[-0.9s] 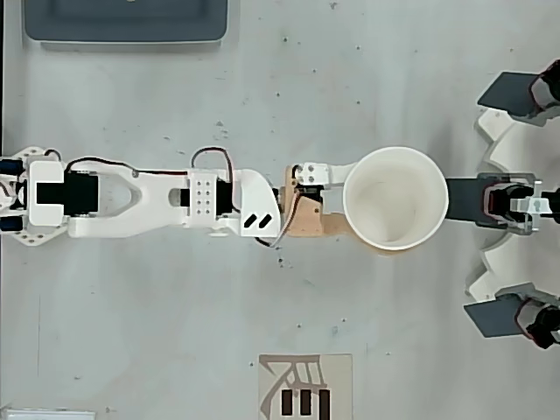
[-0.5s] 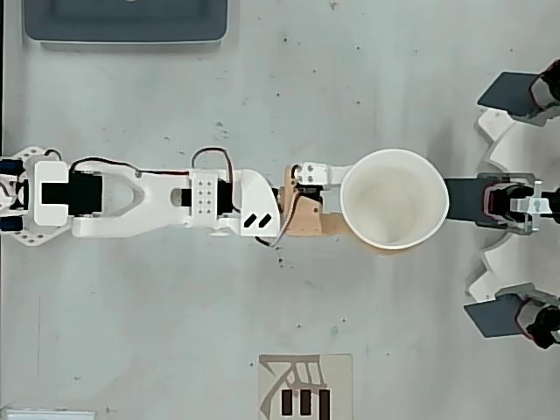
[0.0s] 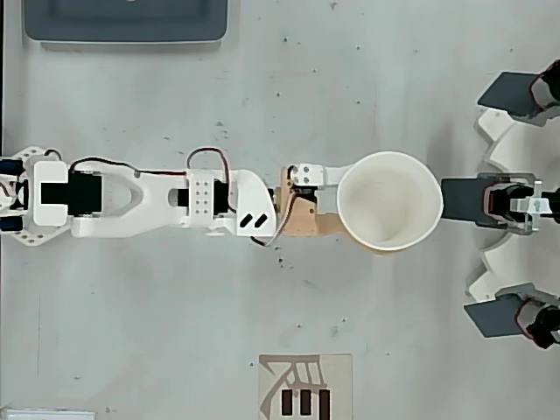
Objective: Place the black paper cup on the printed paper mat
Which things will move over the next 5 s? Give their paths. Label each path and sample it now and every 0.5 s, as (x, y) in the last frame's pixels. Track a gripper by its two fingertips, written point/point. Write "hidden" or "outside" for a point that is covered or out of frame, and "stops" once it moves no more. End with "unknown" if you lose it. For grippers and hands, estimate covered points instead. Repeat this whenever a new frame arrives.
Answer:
black paper cup with white interior: (389, 201) (371, 203) (329, 203) (289, 203) (251, 215) (235, 246) (222, 291) (228, 354) (252, 405) (278, 418) (293, 418)
gripper: (389, 208)/(389, 206) (373, 208)/(373, 205) (334, 208)/(334, 205) (298, 207)/(299, 204) (264, 219)/(264, 216) (251, 246)/(251, 244) (237, 291)/(238, 289) (240, 347)/(242, 344) (261, 407)/(263, 405) outside outside

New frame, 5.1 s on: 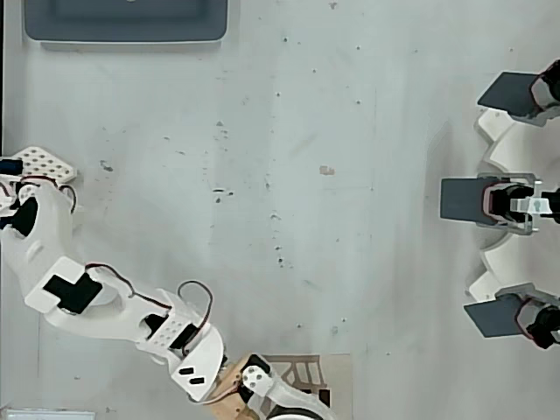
black paper cup with white interior: (295, 418) (300, 418) (305, 418) stops
gripper: outside outside outside outside outside/(315, 414) outside/(287, 385) (230, 381)/(263, 337) (249, 307)/(262, 269) (283, 226)/(286, 189) (346, 213)/(347, 182) (380, 214)/(380, 196)

